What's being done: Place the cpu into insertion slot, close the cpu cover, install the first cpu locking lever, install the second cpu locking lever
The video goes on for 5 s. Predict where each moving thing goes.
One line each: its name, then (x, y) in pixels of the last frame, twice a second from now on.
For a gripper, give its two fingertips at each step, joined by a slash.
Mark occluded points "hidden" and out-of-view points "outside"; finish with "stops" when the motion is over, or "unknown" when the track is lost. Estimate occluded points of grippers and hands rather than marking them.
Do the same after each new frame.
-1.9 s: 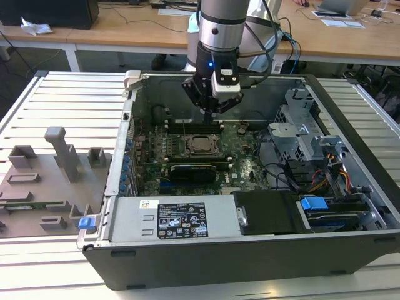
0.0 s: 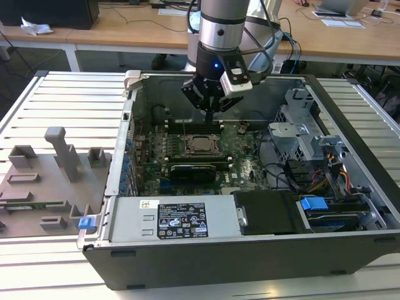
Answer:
gripper: (209, 124)/(208, 124) (209, 124)/(209, 124) (209, 124)/(209, 124) (209, 124)/(209, 124) (209, 124)/(209, 124) (209, 124)/(209, 124) (209, 124)/(209, 124) (209, 124)/(209, 124) (206, 124)/(205, 124) (202, 124)/(202, 124) (198, 124)/(197, 124)

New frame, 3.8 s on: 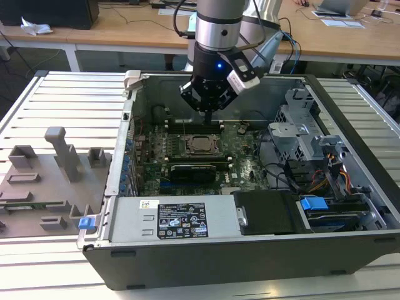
gripper: (207, 124)/(207, 124) (204, 124)/(203, 124) (200, 124)/(200, 124) (195, 124)/(195, 124) (190, 124)/(190, 124) (186, 124)/(186, 124) (183, 124)/(183, 124) (181, 121)/(181, 121) (179, 118)/(179, 118) stops

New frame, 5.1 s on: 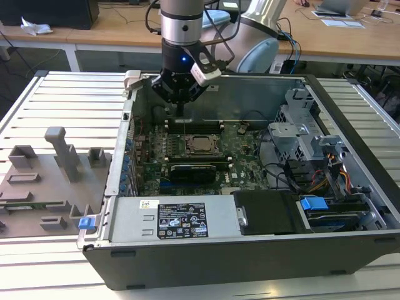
metal cpu locking lever: (184, 127) (185, 127) (185, 126) (188, 127) (192, 128) (197, 130) stops
gripper: (180, 116)/(180, 116) (182, 116)/(181, 116) (183, 116)/(183, 116) (184, 116)/(183, 116) (184, 117)/(184, 117) (184, 118)/(184, 118) (184, 120)/(184, 120) (184, 121)/(184, 122) (184, 123)/(184, 123) (184, 125)/(184, 125) (184, 127)/(184, 127)

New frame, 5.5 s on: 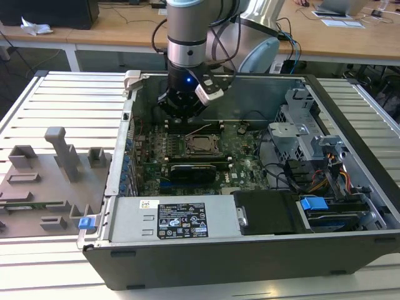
gripper: (184, 129)/(184, 129) (186, 130)/(186, 130) (188, 130)/(188, 130) (189, 131)/(189, 131) (190, 132)/(190, 132) (192, 133)/(191, 133) (194, 134)/(194, 134) (198, 133)/(198, 133) (202, 133)/(202, 133) (205, 134)/(205, 134) (206, 134)/(206, 134)

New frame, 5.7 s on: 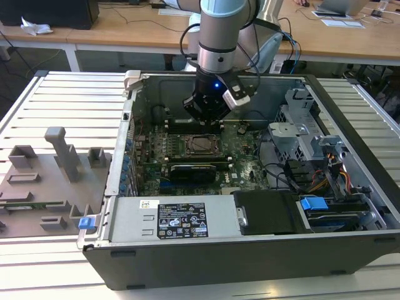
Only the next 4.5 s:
gripper: (206, 132)/(206, 132) (206, 131)/(206, 131) (206, 131)/(206, 131) (207, 130)/(206, 130) (207, 128)/(207, 128) (207, 126)/(207, 126) stops

